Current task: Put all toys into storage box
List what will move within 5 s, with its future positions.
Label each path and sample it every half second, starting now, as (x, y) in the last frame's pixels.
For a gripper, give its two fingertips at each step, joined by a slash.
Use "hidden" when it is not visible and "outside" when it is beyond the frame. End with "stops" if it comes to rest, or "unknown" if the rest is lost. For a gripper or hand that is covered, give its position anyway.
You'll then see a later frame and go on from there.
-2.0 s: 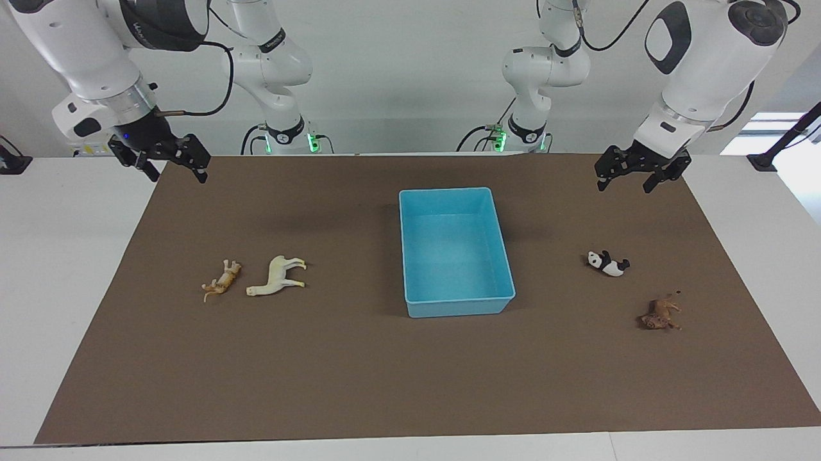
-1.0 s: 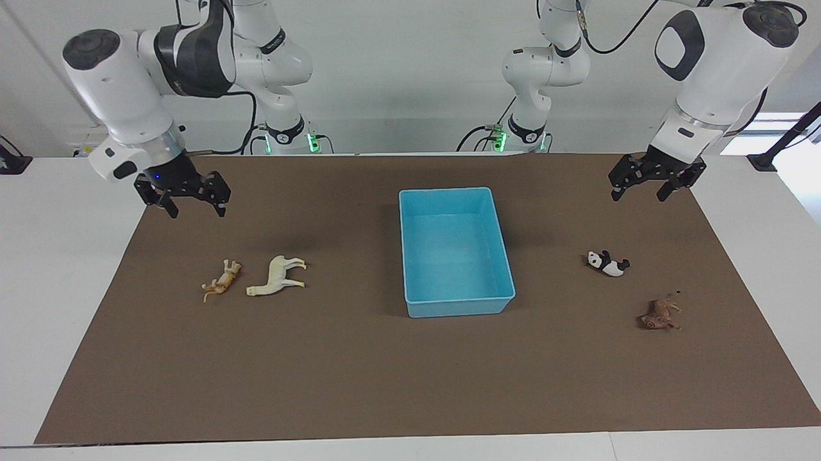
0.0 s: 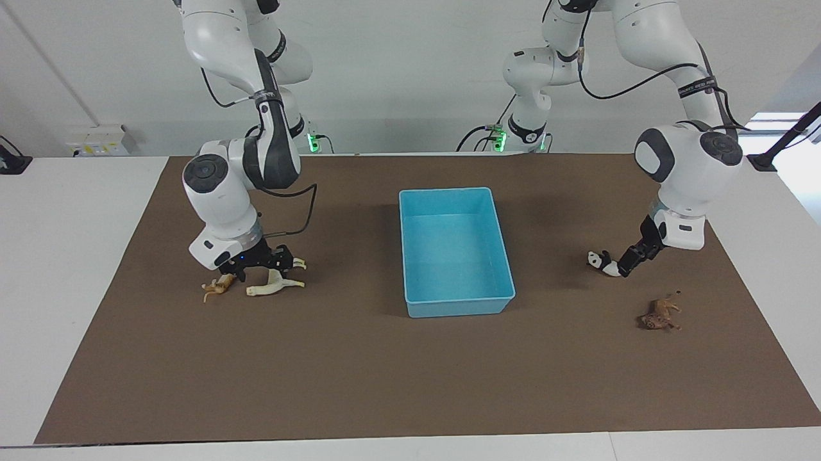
toy panda: (608, 264) (608, 264) (608, 264) (608, 263) (602, 261) (570, 253) (470, 245) (463, 273) stops
cream toy llama: (278, 277) (278, 277) (278, 277) (278, 277) (277, 277) (274, 278) (270, 278) (299, 265) (391, 243) (458, 226) (437, 245)
robot's left gripper: (626, 275)/(649, 259) (615, 280)/(629, 259) (609, 282)/(622, 260) (609, 280)/(619, 264) (615, 280)/(622, 268) (576, 272)/(583, 259) (469, 261)/(482, 250) (464, 261)/(486, 243) (545, 271)/(571, 255) (629, 285)/(665, 276) (644, 304)/(684, 303)
robot's right gripper: (245, 280)/(283, 277) (252, 270)/(288, 267) (252, 270)/(288, 267) (254, 276)/(290, 273) (259, 278)/(288, 276) (266, 279)/(282, 278) (257, 278)/(274, 276) (288, 265)/(305, 266) (384, 241)/(401, 244) (451, 224)/(468, 224) (407, 220)/(446, 224)

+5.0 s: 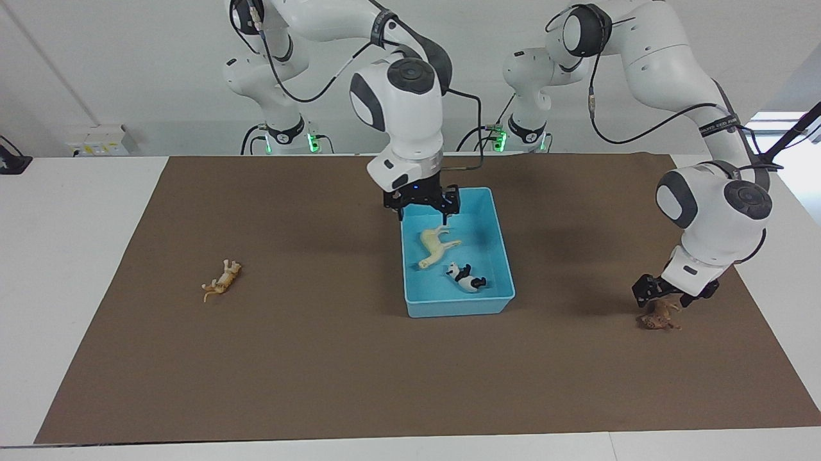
orange toy tiger: (223, 279) (223, 279) (223, 279) (223, 279) (223, 279) (223, 280) (219, 278) (212, 274) (244, 263) (344, 242) (433, 227)
brown toy lion: (661, 315) (661, 315) (661, 315) (661, 315) (661, 315) (659, 315) (621, 302) (555, 281) (494, 264) (471, 258) (472, 251)
robot's left gripper: (643, 305)/(683, 305) (665, 325)/(708, 327) (667, 323)/(711, 330) (648, 316)/(689, 327) (640, 312)/(680, 322) (647, 312)/(671, 316) (633, 310)/(649, 311) (581, 280)/(593, 276) (467, 260)/(478, 255) (470, 242)/(499, 229) (576, 213)/(606, 197)
robot's right gripper: (401, 220)/(441, 224) (240, 246)/(283, 249) (212, 254)/(246, 262) (206, 257)/(237, 266) (209, 260)/(238, 268) (218, 263)/(234, 267) (224, 266)/(228, 267) (215, 263)/(219, 263) (241, 244)/(245, 245) (363, 224)/(368, 224) (440, 209)/(445, 210)

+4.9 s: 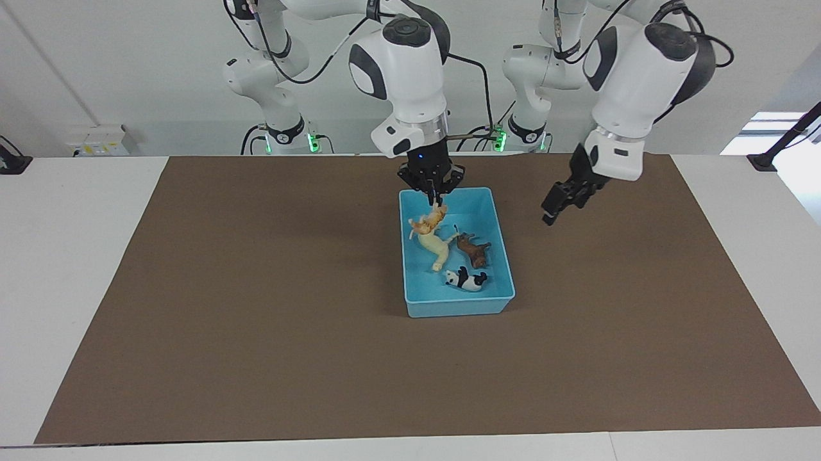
orange toy tiger: (430, 222) (439, 246) (438, 270) (435, 285) stops
robot's left gripper: (548, 222)/(576, 206) (602, 184)/(638, 175) (612, 163)/(649, 157) (604, 163)/(642, 158) (602, 170)/(641, 166) (603, 168)/(642, 166) (602, 168)/(642, 166) (610, 171)/(652, 171) (608, 171)/(651, 171) (600, 171)/(643, 172) (600, 171)/(643, 172)
robot's right gripper: (432, 205)/(437, 206) (441, 231)/(446, 231) (441, 255)/(446, 255) (431, 262)/(447, 263) (394, 262)/(431, 269) (330, 234)/(371, 242) (235, 205)/(279, 209) (180, 200)/(222, 206) (183, 201)/(224, 206) (173, 204)/(216, 204) (166, 204)/(211, 203)

